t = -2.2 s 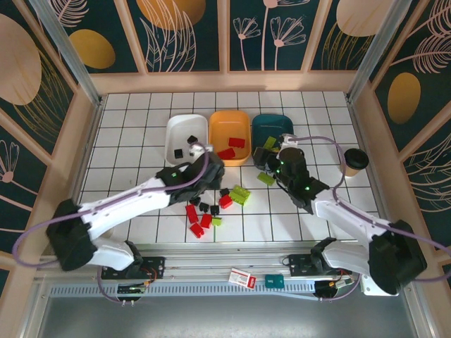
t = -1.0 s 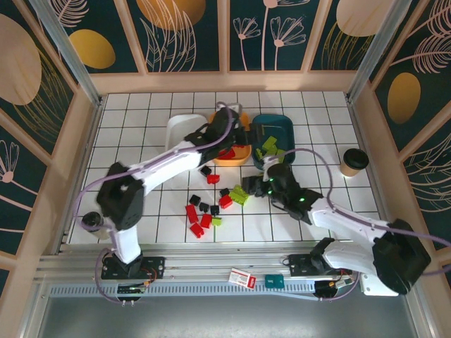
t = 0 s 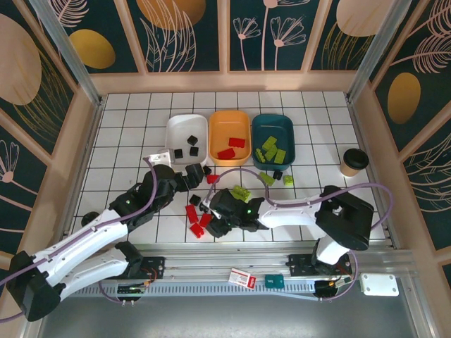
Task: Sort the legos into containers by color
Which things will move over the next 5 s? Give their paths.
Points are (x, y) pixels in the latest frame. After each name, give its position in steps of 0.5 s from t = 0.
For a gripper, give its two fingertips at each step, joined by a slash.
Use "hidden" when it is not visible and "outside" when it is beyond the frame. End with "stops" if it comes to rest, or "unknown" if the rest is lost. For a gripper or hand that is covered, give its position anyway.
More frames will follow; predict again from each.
small green lego brick: hidden (212, 217) hidden (261, 156) (262, 156) hidden hidden (266, 154) stops
small black lego brick: hidden hidden (207, 187) (207, 187) (207, 187) (207, 187) hidden hidden hidden hidden (187, 150)
robot's left gripper: (175, 170)/(198, 166) (173, 171)/(197, 166) (170, 172)/(194, 167) (170, 179)/(193, 174) (175, 185)/(195, 182) (184, 192)/(204, 192) (193, 184)/(210, 187) (199, 183)/(209, 185) (195, 169)/(202, 170) (179, 143)/(187, 141) (176, 141)/(194, 134)
robot's right gripper: (211, 226)/(221, 215) (216, 223)/(219, 218) (234, 181)/(238, 179) (262, 148)/(272, 151) (249, 147)/(262, 149) (245, 162)/(258, 163) (246, 161)/(259, 162) (247, 161)/(260, 162) (248, 164)/(261, 165) (249, 168)/(262, 168) (223, 196)/(236, 190)

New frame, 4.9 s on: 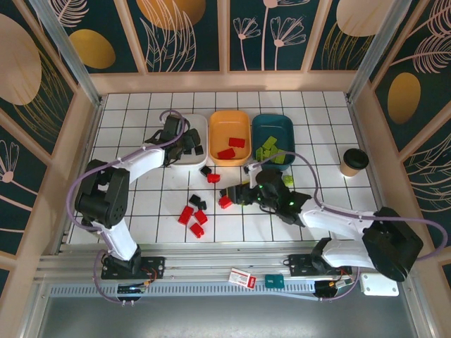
red lego brick: (225, 201) (225, 201) hidden hidden hidden hidden hidden (218, 144) stops
robot's left gripper: (177, 142)/(193, 136) (170, 157)/(190, 149) (166, 169)/(186, 161) (165, 172)/(184, 163) (164, 179)/(183, 170) (163, 182)/(182, 173) (162, 185)/(181, 176) (158, 181)/(178, 172) (155, 182)/(175, 172) stops
robot's right gripper: (229, 188)/(242, 184) (219, 211)/(233, 203) (216, 204)/(230, 197) (222, 203)/(230, 199) (228, 148)/(236, 147) (219, 138)/(227, 137) (218, 137)/(232, 135) (197, 195)/(211, 184) (199, 237)/(209, 224) (194, 240)/(203, 227) (202, 236)/(207, 230)

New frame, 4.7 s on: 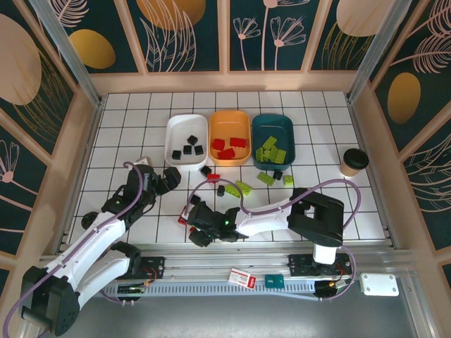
red lego brick: (195, 230) hidden hidden hidden hidden hidden (223, 131) stops
robot's left gripper: (154, 182)/(175, 172) (154, 182)/(175, 173) (159, 183)/(179, 174) (164, 189)/(183, 181) (185, 201)/(203, 201) (193, 210)/(209, 214) (198, 213)/(211, 218) (198, 214)/(218, 220) (203, 218)/(214, 223) (207, 195)/(217, 197) (213, 139)/(222, 139)
robot's right gripper: (194, 236)/(200, 228) (209, 222)/(214, 216) (222, 142)/(229, 141) (219, 126)/(231, 125) (229, 141)/(243, 140) (234, 145)/(248, 145) (241, 144)/(256, 144) (248, 143)/(262, 144) (251, 143)/(265, 144) (259, 147)/(274, 148) (261, 155)/(276, 157)

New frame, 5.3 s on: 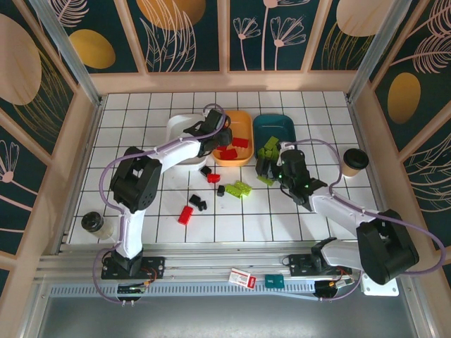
long green lego brick: (233, 191) (233, 191) (233, 191) hidden hidden hidden hidden hidden hidden (262, 142) (262, 142)
long green lego brick: (243, 187) (243, 187) (243, 187) hidden hidden hidden hidden (230, 189) stops
robot's left gripper: (215, 136)/(226, 135) (210, 134)/(229, 131) (187, 170)/(208, 166) (182, 173)/(204, 169) (181, 175)/(203, 171) (179, 175)/(201, 171) (179, 176)/(201, 171) (179, 177)/(201, 173) (179, 178)/(201, 174) (186, 177)/(207, 176) (223, 176)/(239, 183)
robot's right gripper: (260, 162)/(274, 163) (246, 176)/(260, 174) (237, 178)/(249, 176) (227, 188)/(238, 184) (219, 194)/(231, 186) (218, 205)/(226, 197) (221, 200)/(224, 196) (234, 187)/(238, 185) (270, 140)/(274, 140) (267, 133)/(281, 135) (279, 148)/(293, 152)

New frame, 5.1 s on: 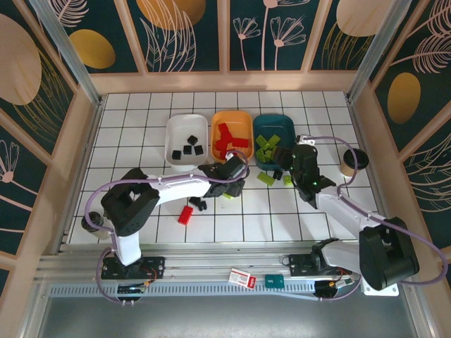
long green lego brick: (230, 189) hidden hidden hidden hidden (283, 145) stops
long green lego brick: (266, 179) (266, 179) (266, 179) (266, 179) (266, 179) (266, 179) (266, 179) (262, 180) (244, 187) (233, 191) (233, 191)
small green lego brick: (288, 180) (288, 180) (288, 180) (288, 180) hidden hidden (288, 180) (283, 181) (259, 187) (244, 190) (243, 189)
robot's left gripper: (222, 179)/(237, 185) (229, 185)/(237, 189) (235, 178)/(241, 180) (265, 127)/(271, 128) (271, 125)/(287, 126) (248, 132)/(269, 135) (212, 163)/(232, 166) (195, 170)/(216, 173) (192, 173)/(213, 176) stops
robot's right gripper: (280, 149)/(294, 153) (282, 149)/(296, 153) (283, 155)/(297, 160) (284, 160)/(297, 165) (282, 163)/(295, 168) (287, 175)/(299, 181) (302, 170)/(308, 174) (289, 175)/(293, 177) (257, 177)/(261, 178) (248, 174)/(259, 175) (249, 173)/(263, 173)

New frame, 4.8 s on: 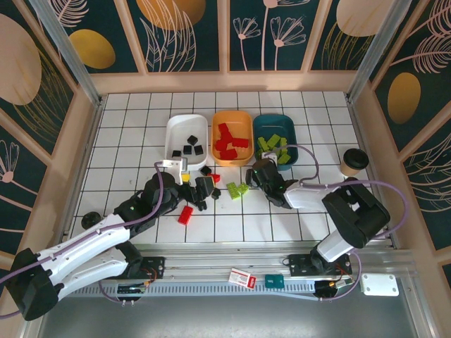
long red lego brick: (185, 215) (185, 215) (185, 215) (185, 215) (185, 215) hidden hidden hidden hidden hidden (228, 148)
robot's left gripper: (190, 176)/(211, 178) (190, 177)/(211, 179) (182, 178)/(205, 178) (165, 179)/(187, 175) (168, 194)/(189, 190) (177, 219)/(194, 218) (172, 219)/(187, 219) (175, 211)/(183, 211) (185, 191)/(190, 191) (220, 135)/(225, 135) (226, 133)/(237, 132)
robot's right gripper: (251, 173)/(265, 174) (250, 171)/(259, 171) (246, 173)/(251, 172) (198, 145)/(202, 143) (185, 137)/(197, 134) (212, 150)/(225, 148) (219, 151)/(231, 149) (221, 152)/(234, 150) (232, 154)/(245, 153) (241, 161)/(254, 161) (244, 163)/(257, 163)

